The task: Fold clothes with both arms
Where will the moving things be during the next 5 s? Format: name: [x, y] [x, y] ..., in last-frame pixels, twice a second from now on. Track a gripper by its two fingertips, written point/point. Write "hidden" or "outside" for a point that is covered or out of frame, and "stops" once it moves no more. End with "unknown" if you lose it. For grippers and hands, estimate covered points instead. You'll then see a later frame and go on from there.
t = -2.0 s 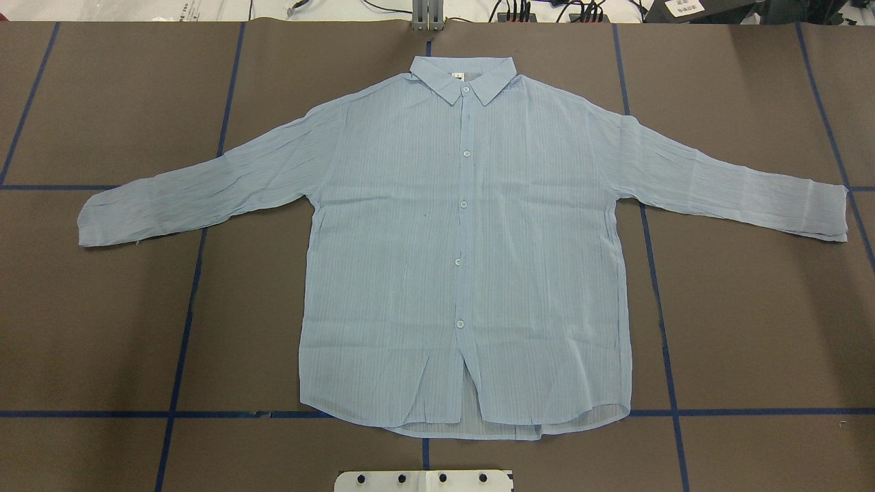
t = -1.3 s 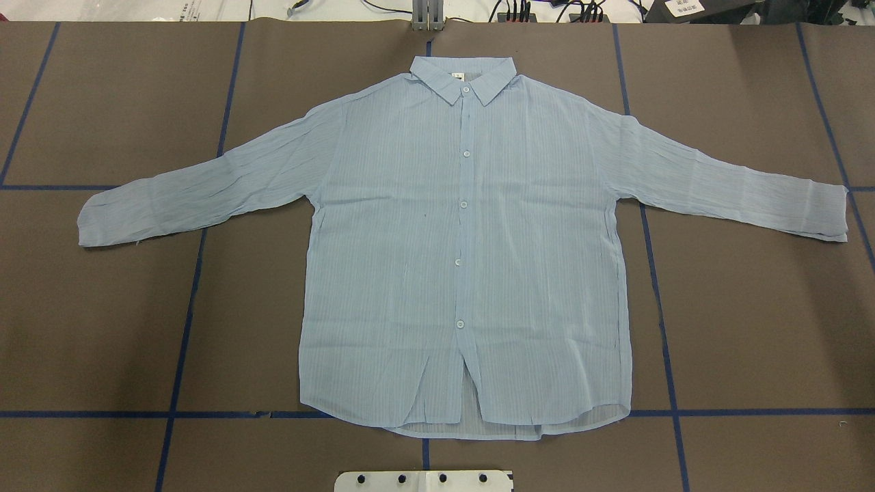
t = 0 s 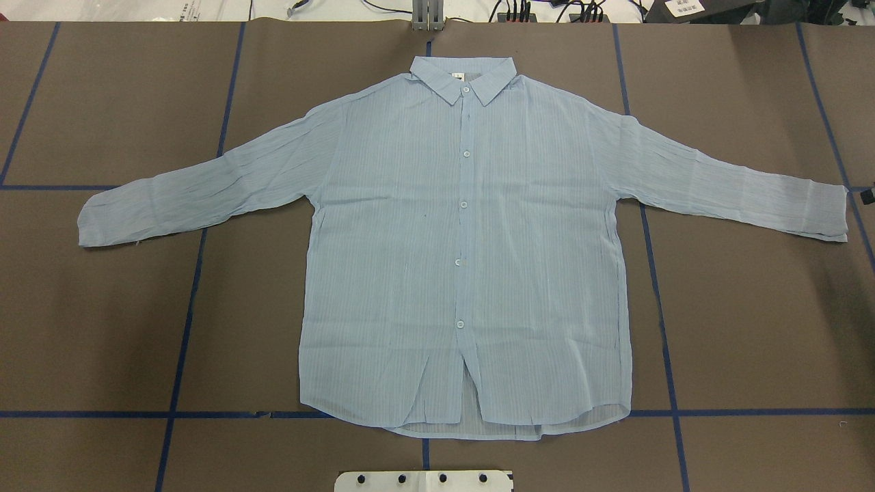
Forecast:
light blue button-up shirt: [461, 241] [461, 241] [461, 241] [461, 241] [461, 241] [461, 241] [461, 241] [461, 241] [450, 241] [440, 242] [434, 243]
robot's right gripper: [865, 199]/outside [834, 207]/outside [823, 213]/[862, 209] [826, 218]/[856, 215] [832, 219]/[855, 216] [836, 218]/[849, 217] [838, 213]/[838, 213] [811, 194]/[811, 194] [748, 124]/[748, 124] [617, 87]/[617, 87] [495, 77]/[495, 77]

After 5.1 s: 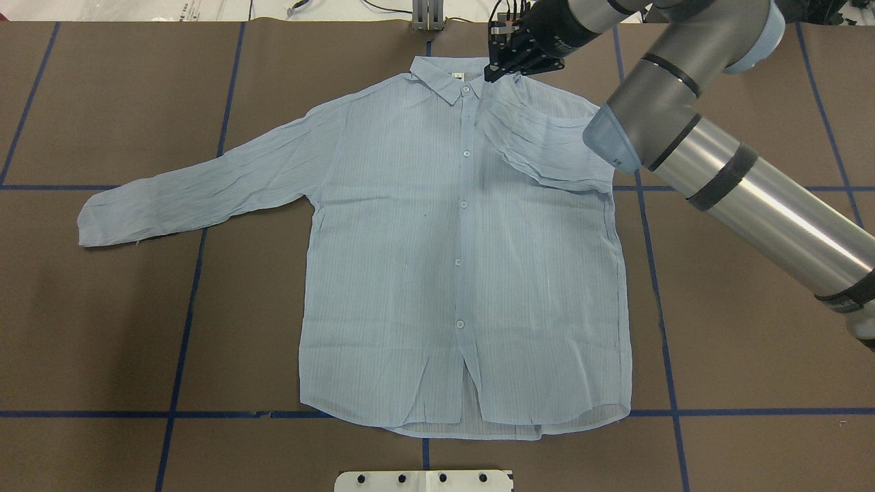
robot's left gripper: outside outside outside outside outside outside outside/[2, 192] [39, 213]/[82, 222] [60, 209]/[99, 216] [69, 211]/[97, 216] [73, 215]/[96, 219]
robot's right gripper: [486, 77]/[486, 77] [445, 95]/[445, 95] [408, 126]/[408, 126] [372, 152]/[375, 152] [331, 156]/[374, 158] [362, 146]/[414, 147] [464, 149]/[515, 144] [539, 147]/[590, 139] [552, 149]/[602, 139] stops

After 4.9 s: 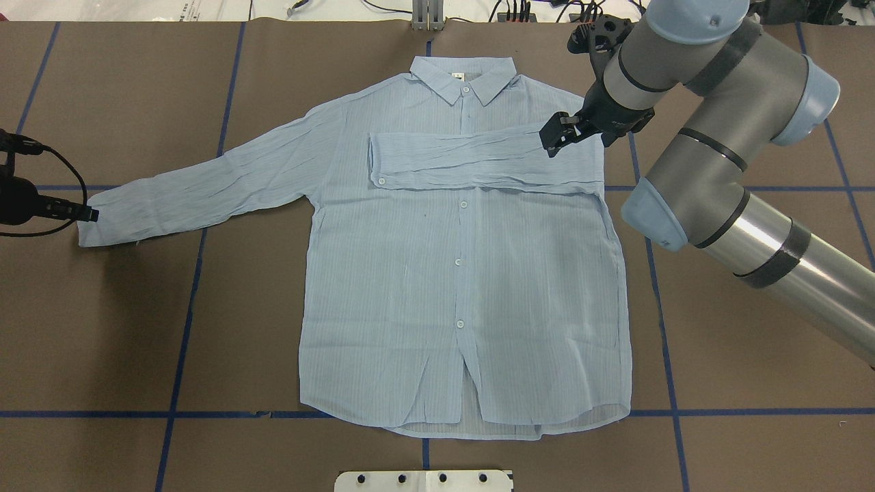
light blue button-up shirt: [433, 245] [433, 245] [433, 245] [433, 245] [443, 245] [453, 246] [466, 250] stops
robot's left gripper: [73, 214]/[96, 218] [77, 218]/[97, 222] [86, 220]/[93, 221] [100, 212]/[101, 212] [161, 158]/[162, 158] [285, 102]/[286, 101] [415, 76]/[416, 75] [464, 125]/[465, 125] [514, 160]/[515, 160] [551, 176]/[553, 176] [539, 182]/[579, 169]
robot's right gripper: [551, 152]/[601, 143] [552, 153]/[602, 144] [553, 154]/[603, 144] [555, 153]/[605, 143] [601, 160]/[650, 150] [703, 178]/[752, 166] [772, 187]/[822, 176] [783, 185]/[833, 175] [784, 185]/[834, 176] [781, 183]/[832, 174] [776, 184]/[825, 175]

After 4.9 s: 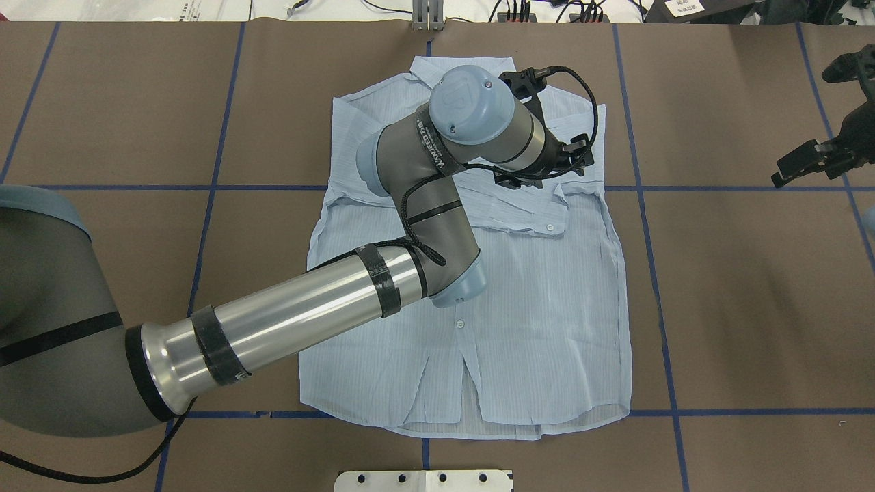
robot's left gripper: [544, 181]/[576, 171] [490, 188]/[540, 173] [393, 213]/[443, 204] [309, 231]/[362, 230] [293, 236]/[347, 236] [293, 236]/[347, 235] [294, 235]/[348, 235] [295, 236]/[349, 235] [295, 236]/[349, 236] [287, 242]/[341, 241] [276, 305]/[329, 299]
robot's right gripper: [777, 183]/[827, 175] [762, 186]/[813, 184] [720, 236]/[770, 237] [657, 299]/[707, 301] [609, 366]/[661, 369] [606, 389]/[654, 390] [603, 395]/[636, 396] [608, 395]/[635, 396] [617, 397]/[629, 398] [621, 390]/[621, 391] [620, 376]/[620, 376]

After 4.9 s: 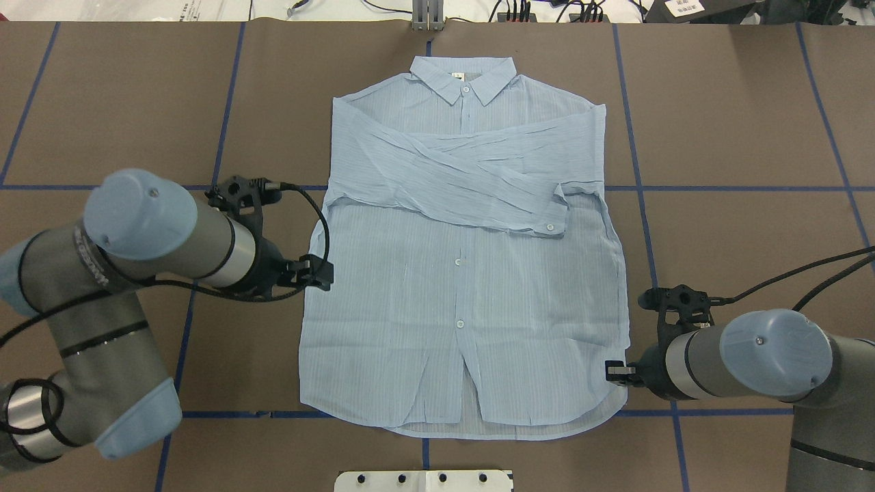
light blue button-up shirt: [468, 253] [468, 253] [468, 253] [468, 253] [466, 252] [466, 248] [465, 244] [465, 238] [465, 229] [466, 203] [466, 180]
robot's left gripper: [274, 290]/[328, 284] [293, 374]/[343, 365] [298, 389]/[339, 382] [297, 386]/[334, 380] [305, 385]/[321, 382] [310, 380]/[310, 379] [305, 381]/[305, 381] [302, 374]/[303, 374] [306, 345]/[306, 345] [296, 260]/[296, 260] [307, 189]/[307, 189]
robot's right gripper: [620, 379]/[620, 379] [619, 368]/[620, 368] [621, 363]/[621, 363] [625, 358]/[625, 358] [626, 355]/[626, 355] [630, 349]/[630, 349] [638, 336]/[638, 336] [645, 324]/[646, 324] [648, 305]/[649, 305] [642, 244]/[642, 244] [634, 184]/[634, 184]

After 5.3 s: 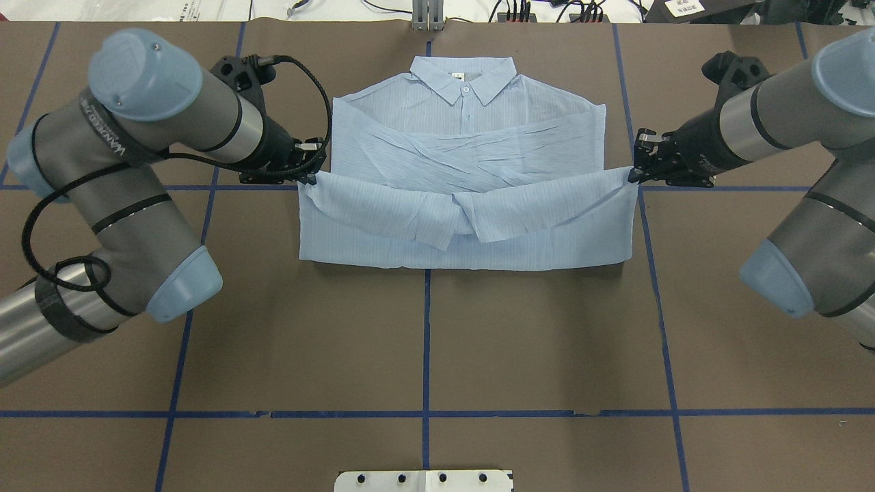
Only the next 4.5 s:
light blue button-up shirt: [466, 176] [464, 160] [462, 155] [461, 153] [462, 154] [462, 154] [462, 154] [462, 154] [466, 158] [507, 186]
robot's left gripper: [318, 147]/[319, 146] [317, 94]/[317, 94] [314, 97]/[314, 97] [312, 101]/[312, 101] [299, 104]/[327, 95] [288, 103]/[333, 88] [286, 106]/[330, 89] [283, 108]/[327, 91] stops
robot's right gripper: [623, 157]/[623, 157] [614, 113]/[614, 113] [598, 82]/[599, 82] [587, 78]/[587, 78] [582, 86]/[602, 94] [577, 136]/[620, 148] [589, 186]/[632, 196] [591, 202]/[617, 208] [605, 207]/[606, 207] [656, 263]/[656, 264]

